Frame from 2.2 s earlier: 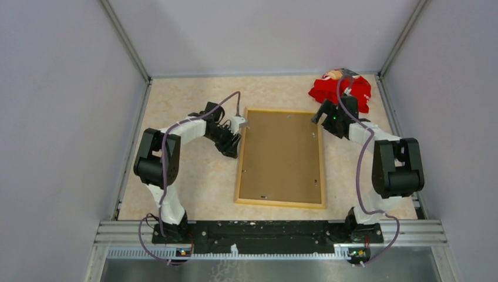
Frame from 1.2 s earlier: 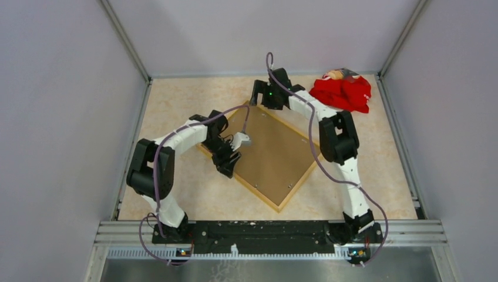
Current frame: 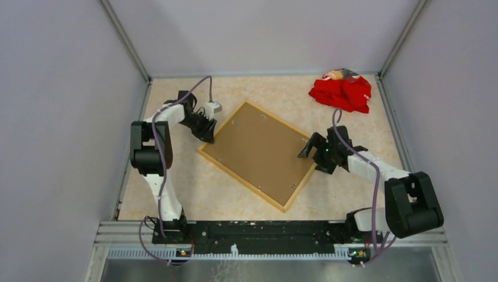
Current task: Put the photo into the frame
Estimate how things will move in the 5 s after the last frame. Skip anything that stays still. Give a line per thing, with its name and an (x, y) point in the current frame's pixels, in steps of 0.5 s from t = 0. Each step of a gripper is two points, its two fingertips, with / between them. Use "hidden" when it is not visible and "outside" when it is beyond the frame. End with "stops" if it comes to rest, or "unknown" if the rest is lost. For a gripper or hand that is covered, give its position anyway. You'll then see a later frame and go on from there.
robot's left gripper: (210, 139)/(214, 142) (211, 167)/(214, 173) (211, 144)/(214, 146) (216, 148)/(217, 149) stops
robot's right gripper: (299, 156)/(315, 167) (302, 133)/(320, 143) (294, 120)/(313, 127) (237, 136)/(250, 136) (221, 144)/(232, 143) (216, 143)/(227, 142) (214, 146)/(224, 145) (213, 145)/(223, 145) (211, 146)/(221, 146) (210, 145)/(219, 146) (223, 139)/(237, 141)

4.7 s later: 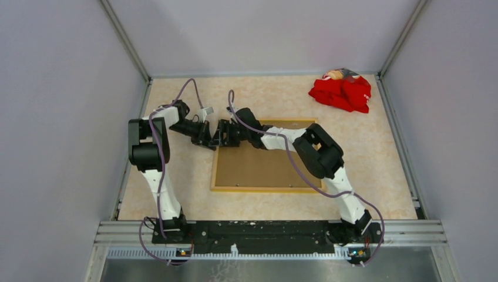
wooden picture frame: (268, 154) (268, 154) (269, 153) (267, 150) (262, 146) (262, 146) (262, 147) (263, 150) stops
robot's left gripper: (216, 149)/(216, 149) (213, 148)/(215, 149) (211, 155)/(214, 157) (212, 161)/(214, 164) (218, 182)/(220, 190) (208, 135)/(211, 140) (207, 129)/(210, 131) (213, 158)/(215, 161) (215, 152)/(218, 155) (222, 155)/(223, 156) (223, 155)/(223, 155)
robot's right gripper: (209, 145)/(220, 146) (261, 113)/(278, 118) (307, 133)/(325, 142) (288, 110)/(305, 117) (254, 110)/(273, 113) (286, 132)/(307, 138) (295, 154)/(311, 165) (290, 127)/(305, 137) (290, 117)/(307, 125) (243, 158)/(258, 157) (221, 163)/(235, 162)

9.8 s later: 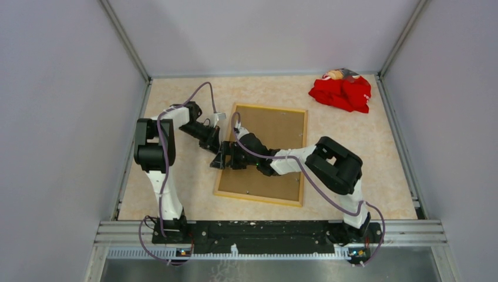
robot's left gripper: (222, 155)/(222, 155) (222, 155)/(222, 155) (222, 155)/(222, 155) (214, 157)/(215, 157) (218, 171)/(218, 171) (230, 191)/(230, 192) (228, 179)/(230, 185) (189, 137)/(193, 140) (195, 139)/(198, 139) (192, 132)/(198, 134) (202, 133)/(205, 133)
robot's right gripper: (211, 165)/(226, 165) (211, 165)/(226, 164) (212, 164)/(227, 164) (280, 114)/(296, 121) (297, 130)/(314, 139) (264, 113)/(281, 118) (268, 117)/(285, 123) (258, 122)/(275, 125) (222, 143)/(238, 140) (219, 145)/(234, 142) (218, 148)/(233, 145)

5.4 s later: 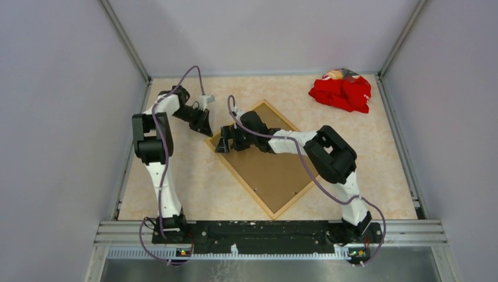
robot's left gripper: (212, 136)/(212, 136) (213, 136)/(214, 136) (213, 136)/(213, 136) (213, 136)/(213, 136) (213, 136)/(213, 136) (213, 136)/(213, 136) (213, 136)/(213, 136) (213, 137)/(213, 137) (213, 140)/(214, 141) (215, 144)/(215, 144) (218, 164)/(219, 165)
robot's right gripper: (215, 151)/(230, 148) (213, 154)/(227, 150) (212, 156)/(225, 153) (211, 156)/(225, 153) (212, 156)/(226, 154) (212, 156)/(225, 155) (210, 157)/(223, 155) (224, 155)/(239, 154) (289, 165)/(307, 173) (303, 176)/(322, 186) (310, 160)/(331, 167)

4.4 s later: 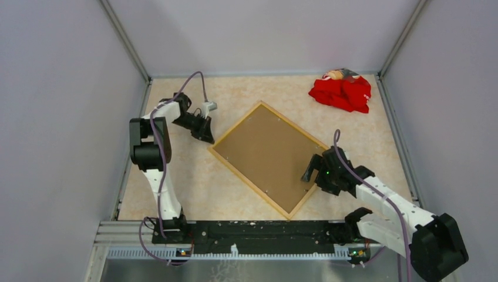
robot's left gripper: (214, 143)/(214, 143) (220, 160)/(220, 160) (215, 147)/(218, 150) (223, 141)/(225, 142) (227, 146)/(227, 146) (228, 150)/(228, 150) stops
robot's right gripper: (303, 178)/(322, 188) (310, 162)/(331, 169) (305, 140)/(326, 147) (285, 132)/(304, 137) (238, 131)/(253, 134) (227, 135)/(242, 137) (226, 138)/(239, 141) (223, 141)/(236, 144) stops

